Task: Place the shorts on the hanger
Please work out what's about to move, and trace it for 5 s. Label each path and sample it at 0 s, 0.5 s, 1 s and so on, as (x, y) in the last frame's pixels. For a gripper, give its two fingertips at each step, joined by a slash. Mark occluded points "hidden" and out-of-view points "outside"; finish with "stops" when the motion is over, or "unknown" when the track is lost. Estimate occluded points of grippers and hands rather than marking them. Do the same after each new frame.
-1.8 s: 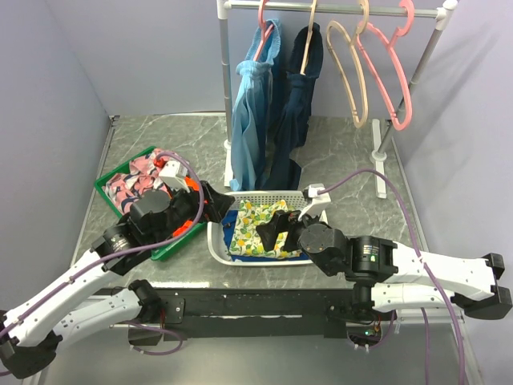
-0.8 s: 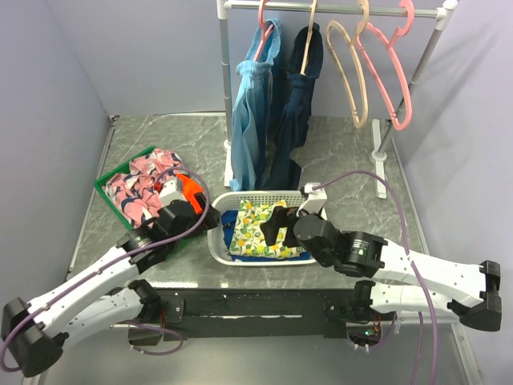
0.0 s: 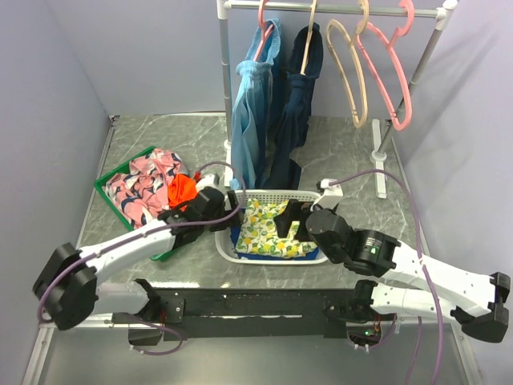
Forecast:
white laundry basket: (276, 228) (306, 229) (344, 234) (372, 239) (384, 243) stops
pink patterned shorts: (146, 191) (146, 191) (146, 191) (146, 191) (146, 191) (146, 191) (146, 191) (146, 191) (144, 189) (129, 163) (132, 136)
robot's left gripper: (218, 220)/(243, 215) (245, 222)/(271, 222) (289, 222)/(314, 225) (317, 232)/(342, 237) (314, 234)/(337, 238) (270, 210)/(291, 207) (152, 175)/(170, 155) (138, 169)/(151, 153) (143, 166)/(143, 166) (109, 108)/(109, 108) (101, 69)/(101, 69)
robot's right gripper: (276, 216)/(304, 217) (305, 204)/(332, 211) (325, 192)/(353, 203) (328, 191)/(356, 202) (326, 193)/(353, 203) (318, 193)/(344, 202) (298, 200)/(324, 206) (291, 210)/(317, 214) (293, 211)/(318, 214) (291, 212)/(317, 214) (285, 207)/(310, 207)

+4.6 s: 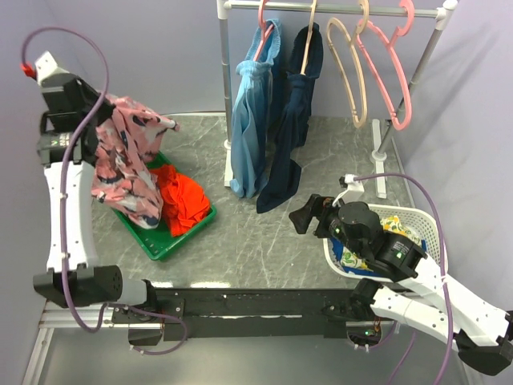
pink patterned shorts: (127, 158) (132, 133) (191, 189) (222, 220) (220, 218) (220, 217) (227, 213) (256, 195) (266, 189) (247, 214) (243, 256)
robot's left gripper: (106, 99)/(106, 99) (108, 78)/(108, 78) (230, 151)/(230, 151) (261, 199)/(282, 202) (225, 245)/(236, 245) (218, 240)/(231, 237) (219, 233)/(219, 233) (200, 179)/(200, 179) (214, 148)/(214, 148) (211, 180)/(211, 180) (213, 221)/(214, 221)
robot's right gripper: (290, 213)/(315, 214) (285, 206)/(311, 205) (289, 200)/(316, 199) (291, 217)/(316, 215) (267, 246)/(288, 240) (267, 242)/(289, 238) (283, 236)/(283, 236) (305, 181)/(305, 181) (318, 133)/(318, 133) (288, 177)/(288, 177) (281, 226)/(295, 226)

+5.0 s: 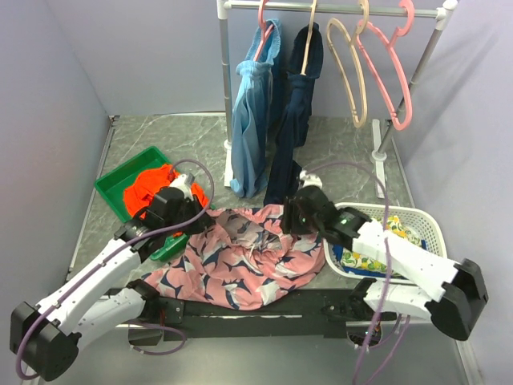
beige plastic hanger: (350, 64) (350, 64) (350, 64) (349, 63) (353, 60) (359, 61) (360, 96) (347, 170) (309, 226) (294, 234) (281, 237)
robot's left gripper: (213, 220)/(214, 220) (218, 214)/(219, 214) (221, 212)/(222, 212) (221, 208)/(222, 208) (221, 209)/(221, 209) (221, 209)/(221, 209) (220, 209)/(221, 209) (217, 215)/(217, 215) (215, 202)/(216, 202) (216, 194)/(217, 194) (218, 198)/(219, 198)
robot's right gripper: (280, 223)/(296, 223) (325, 135)/(347, 139) (348, 83)/(369, 87) (348, 81)/(366, 84) (353, 88)/(355, 88) (361, 87)/(363, 87) (355, 115)/(357, 115) (355, 214)/(357, 214) (328, 251)/(329, 251) (319, 259)/(320, 259) (305, 267)/(305, 266)

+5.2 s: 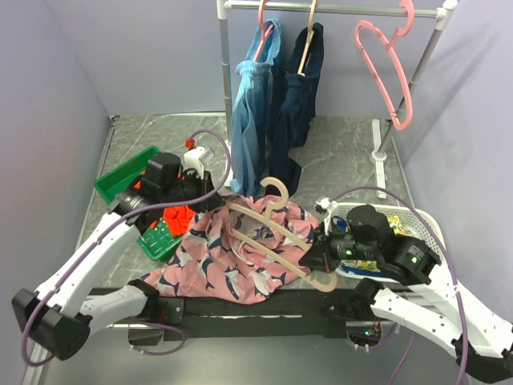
pink patterned shorts: (236, 251) (222, 245) (215, 243) (216, 243) (216, 243) (216, 242) (216, 241) (216, 240) (216, 238) stops
beige plastic hanger: (277, 237) (251, 235) (237, 233) (232, 233) (231, 233) (225, 235) (223, 235) (222, 233) (217, 224) (218, 208) (217, 206)
robot's left gripper: (225, 202)/(225, 202) (225, 201)/(228, 204) (204, 191)/(221, 202) (227, 194)/(244, 206) (236, 195)/(249, 200) (232, 195)/(235, 196) (224, 195)/(227, 196) (223, 194)/(227, 195) (212, 183)/(216, 184) (207, 166)/(211, 166) (204, 165)/(208, 164)
robot's right gripper: (297, 260)/(298, 259) (265, 250)/(265, 250) (252, 252)/(252, 252) (247, 254)/(248, 253) (247, 253)/(248, 252) (244, 250)/(262, 237) (247, 245)/(259, 243) (241, 248)/(256, 247) (260, 243)/(260, 243) (275, 242)/(275, 242) (289, 232)/(289, 232)

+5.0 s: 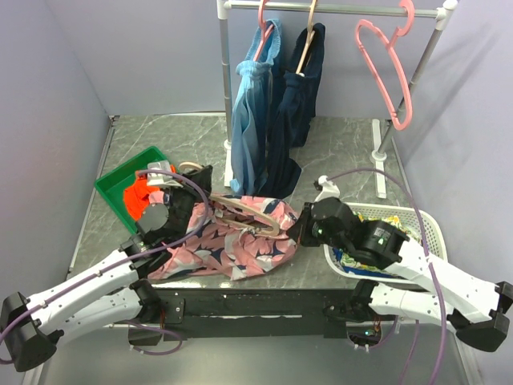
pink patterned shorts: (220, 237) (220, 225) (218, 216) (219, 201) (217, 199) (215, 192) (216, 188) (222, 181) (225, 183) (217, 191) (217, 198)
beige plastic hanger: (217, 206) (211, 192) (205, 173) (206, 150) (205, 143) (204, 138) (207, 135) (216, 133) (215, 136) (202, 144) (207, 153)
robot's left gripper: (204, 165)/(208, 164) (209, 156)/(213, 155) (209, 135)/(214, 134) (218, 110)/(223, 110) (222, 104)/(227, 104) (230, 100)/(236, 99) (232, 90)/(238, 90) (244, 90)/(250, 90) (247, 92)/(253, 92) (231, 110)/(238, 110) (240, 126)/(246, 128)
robot's right gripper: (288, 230)/(288, 230) (275, 208)/(275, 208) (251, 175)/(251, 175) (244, 147)/(252, 150) (298, 173)/(312, 165) (231, 214)/(257, 206) (238, 192)/(238, 192) (207, 197)/(207, 197) (207, 212)/(227, 202) (282, 206)/(302, 186) (269, 199)/(294, 178)

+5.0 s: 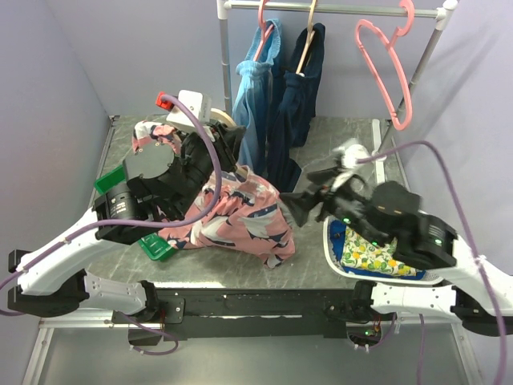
pink patterned shorts: (216, 198) (219, 200) (222, 201) (238, 207) (271, 213) (325, 217) (348, 217) (361, 212) (357, 193) (327, 157) (329, 147)
beige plastic hanger: (207, 153) (214, 156) (220, 158) (256, 163) (307, 169) (361, 175) (382, 174) (393, 167) (390, 148) (347, 107) (352, 91)
robot's left gripper: (238, 125)/(244, 126) (248, 130)/(254, 132) (253, 132)/(259, 134) (241, 127)/(276, 142) (205, 129)/(240, 137) (222, 144)/(248, 141) (263, 160)/(280, 159) (307, 180)/(325, 184) (314, 176)/(339, 181) (293, 171)/(320, 178) (279, 168)/(305, 177)
robot's right gripper: (275, 194)/(301, 175) (259, 219)/(277, 198) (264, 213)/(265, 212) (288, 218)/(289, 217) (333, 233)/(334, 232) (377, 242)/(377, 241) (396, 245)/(396, 244) (402, 236)/(402, 236) (380, 208)/(381, 208) (337, 166)/(339, 167) (347, 143)/(349, 143)

